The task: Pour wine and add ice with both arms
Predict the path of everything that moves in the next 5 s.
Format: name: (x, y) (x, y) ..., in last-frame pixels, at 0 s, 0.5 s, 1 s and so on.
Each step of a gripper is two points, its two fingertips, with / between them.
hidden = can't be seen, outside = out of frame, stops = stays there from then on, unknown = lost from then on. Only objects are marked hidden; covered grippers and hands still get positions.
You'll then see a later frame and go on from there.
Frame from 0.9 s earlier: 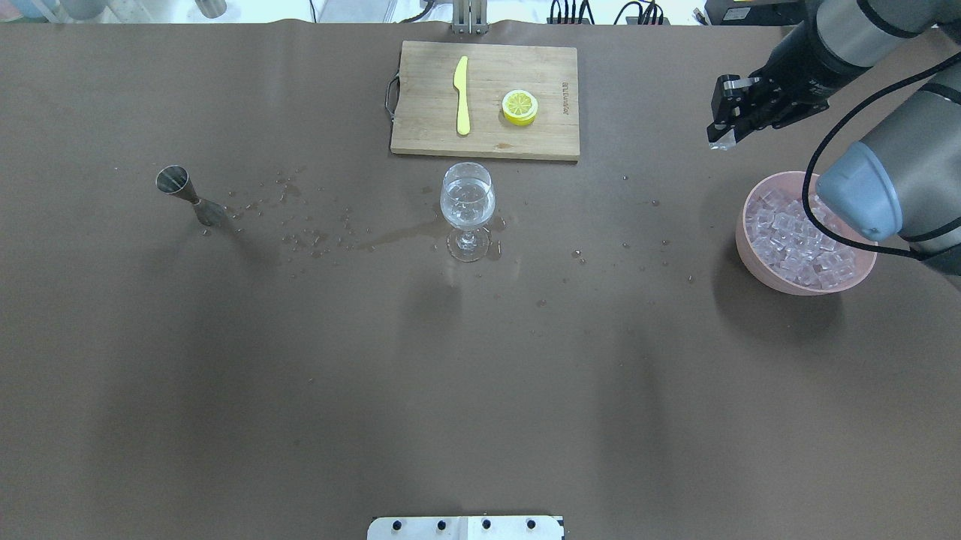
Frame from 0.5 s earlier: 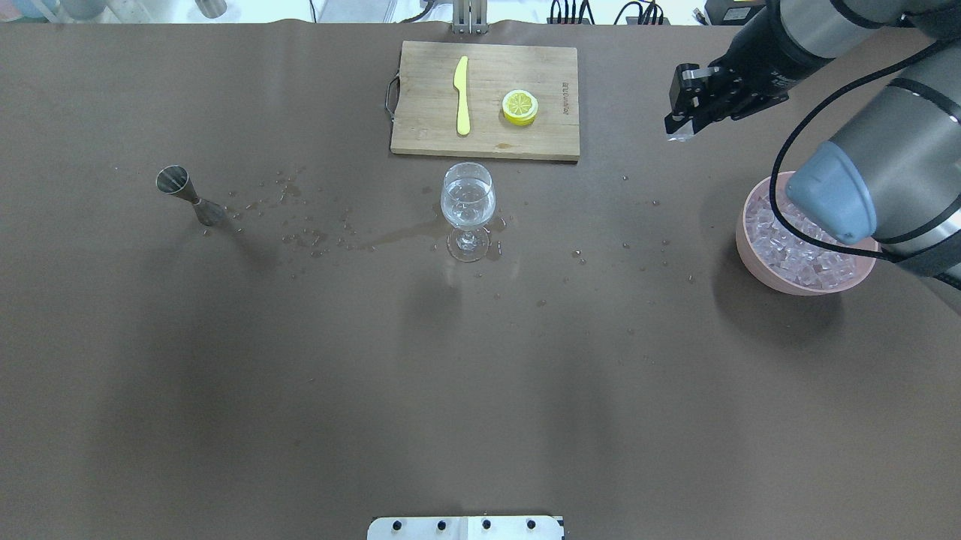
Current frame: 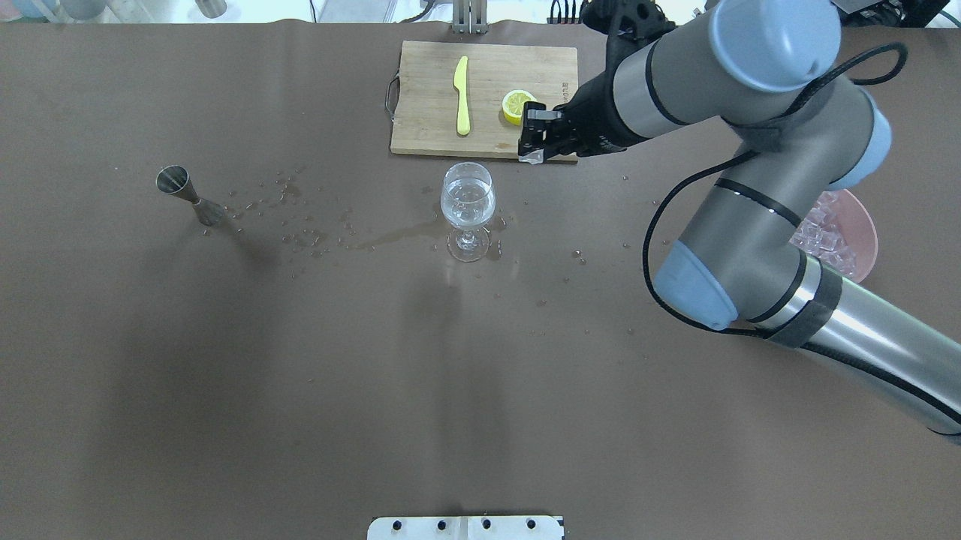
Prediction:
clear ice cube: (532, 156) (474, 163) (467, 173) (468, 195) stops
robot's right gripper: (532, 149)/(550, 152) (462, 158)/(480, 162) (459, 160)/(476, 163) (453, 154)/(491, 162) (542, 81)/(599, 99) (761, 46)/(812, 59) (902, 92)/outside outside outside outside outside

